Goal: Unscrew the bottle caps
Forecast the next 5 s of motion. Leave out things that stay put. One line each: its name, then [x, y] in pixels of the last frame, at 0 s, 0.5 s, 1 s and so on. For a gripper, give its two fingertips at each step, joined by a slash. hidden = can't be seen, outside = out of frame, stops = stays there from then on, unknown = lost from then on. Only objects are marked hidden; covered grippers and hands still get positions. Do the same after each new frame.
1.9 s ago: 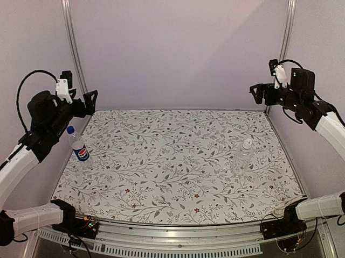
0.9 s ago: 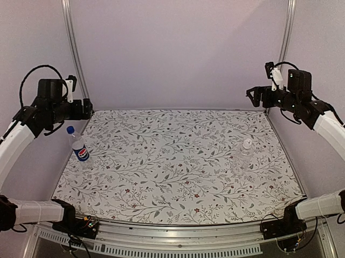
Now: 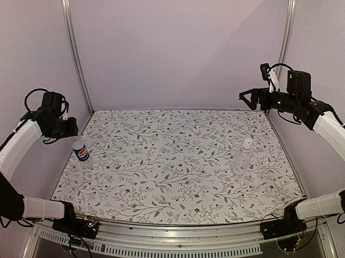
Pepsi bottle with blue cap: [80, 149] [84, 149] [118, 132] [154, 127] [177, 129] [182, 130] [181, 131] [180, 133] stops
robot's left gripper: [68, 132]/[78, 130] [73, 129]/[78, 128] [100, 108]/[104, 108] [139, 99]/[143, 101] [167, 99]/[170, 101] [169, 100]/[172, 102] [168, 101]/[171, 103] [165, 97]/[168, 106] [166, 92]/[162, 101] [167, 94]/[164, 99] [167, 95]/[165, 99]
robot's right gripper: [240, 95]/[255, 93] [240, 95]/[255, 93] [217, 95]/[231, 87] [182, 125]/[192, 109] [173, 133]/[180, 115] [173, 139]/[179, 124] [174, 137]/[176, 128] [172, 141]/[173, 133] [173, 143]/[171, 135] stops

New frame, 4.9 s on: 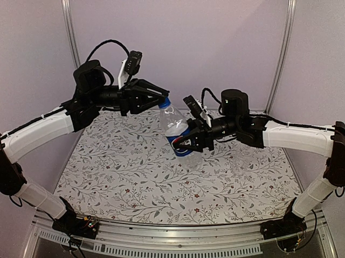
Pepsi bottle with blue cap: [180, 137] [182, 130] [184, 127] [184, 131] [184, 136] [184, 138] [184, 139] [184, 130] [185, 125] [185, 127] [184, 136]
robot's left gripper: [167, 95]/[165, 99] [168, 90]/[169, 93] [167, 91]/[171, 91] [168, 90]/[177, 96] [171, 89]/[165, 102] [177, 99]/[170, 109] [176, 100]/[172, 105] [172, 87]/[174, 89] [167, 85]/[172, 84] [161, 80]/[173, 84] [168, 84]/[165, 97]
robot's right gripper: [173, 144]/[171, 138] [174, 135]/[174, 130] [177, 131]/[180, 125] [176, 136]/[178, 129] [178, 145]/[176, 137] [180, 148]/[175, 141] [179, 150]/[174, 143] [175, 134]/[175, 127] [176, 127]/[179, 121] [176, 135]/[178, 128] [179, 146]/[176, 139]

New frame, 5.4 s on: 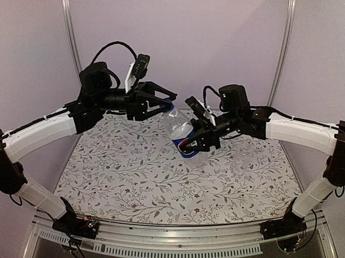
Pepsi bottle with blue cap: [186, 137] [186, 137] [182, 128] [184, 124] [183, 130] [183, 135] [184, 138] [184, 139] [183, 136] [182, 129] [182, 128]
robot's left gripper: [174, 96]/[171, 104] [173, 99]/[171, 103] [170, 89]/[172, 91] [165, 89]/[170, 89] [161, 84]/[174, 89] [165, 85]/[166, 98] [176, 97]/[172, 106] [175, 98]/[172, 103] [173, 98]/[172, 101] [165, 92]/[169, 91] [161, 89]/[169, 89]
robot's right gripper: [180, 147]/[176, 140] [180, 147]/[176, 140] [176, 133]/[177, 126] [176, 129]/[180, 122] [176, 138]/[177, 131] [178, 146]/[175, 139] [179, 147]/[175, 141] [178, 149]/[175, 143] [177, 148]/[175, 141] [175, 135]/[177, 128] [175, 135]/[177, 128]

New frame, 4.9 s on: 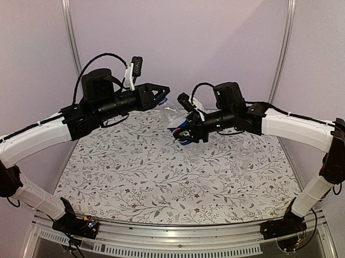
Pepsi bottle with blue cap: [182, 127] [181, 128] [182, 133] [183, 136] [183, 136] [183, 132] [183, 126] [182, 127] [182, 131] [183, 135] [184, 136]
robot's left gripper: [162, 90]/[168, 90] [154, 78]/[162, 81] [163, 85]/[162, 98] [169, 94]/[165, 105] [170, 99]/[167, 105] [169, 96]/[169, 99] [162, 92]/[167, 92] [158, 90]/[169, 89] [155, 80]/[163, 86] [166, 88]/[161, 103] [171, 95]/[165, 106]
robot's right gripper: [174, 135]/[177, 128] [174, 137]/[176, 131] [175, 143]/[174, 136] [177, 146]/[174, 139] [177, 146]/[174, 139] [176, 142]/[174, 136] [175, 133]/[177, 126] [175, 134]/[177, 128] [175, 139]/[175, 132] [178, 145]/[174, 139] [179, 147]/[175, 140]

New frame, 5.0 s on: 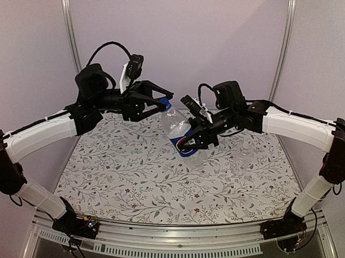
Pepsi bottle with blue cap: [184, 137] [184, 137] [182, 129] [182, 129] [182, 130] [182, 131] [183, 132] [182, 131] [181, 130] [180, 130] [180, 127]
robot's left gripper: [171, 95]/[165, 105] [171, 98]/[168, 103] [165, 92]/[167, 94] [156, 88]/[163, 88] [151, 78]/[159, 82] [163, 88]/[158, 101] [169, 90]/[162, 102] [171, 88]/[165, 98] [171, 89]/[166, 97] [171, 90]/[167, 97] [171, 87]/[172, 90]
robot's right gripper: [179, 147]/[175, 140] [179, 147]/[175, 140] [175, 136]/[176, 130] [177, 129]/[180, 123] [176, 137]/[177, 130] [178, 144]/[175, 137] [178, 143]/[174, 137] [176, 140]/[172, 134] [175, 139]/[171, 132] [174, 141]/[171, 134] [172, 136]/[171, 129]

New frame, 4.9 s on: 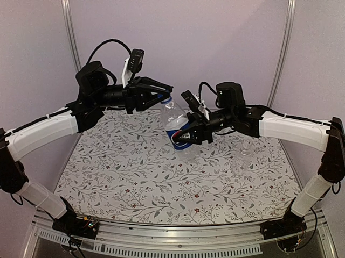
Pepsi bottle with blue cap: [180, 130] [180, 121] [180, 121] [181, 123] [181, 129] [182, 134] [182, 136] [181, 138] [181, 138] [180, 133] [178, 126]
robot's left gripper: [171, 90]/[169, 93] [168, 85]/[173, 86] [167, 84]/[172, 85] [164, 81]/[175, 83] [158, 75]/[167, 81] [171, 87]/[166, 100] [177, 97]/[172, 105] [175, 95]/[171, 101] [175, 97]/[171, 102] [172, 95]/[171, 98] [165, 88]/[168, 88]
robot's right gripper: [173, 139]/[171, 133] [173, 128]/[174, 122] [173, 128]/[175, 121] [174, 131]/[175, 125] [175, 139]/[174, 133] [177, 146]/[174, 139] [176, 147]/[173, 141] [176, 148]/[172, 142] [176, 148]/[172, 142] [173, 143]/[172, 137] [172, 133]/[173, 127]

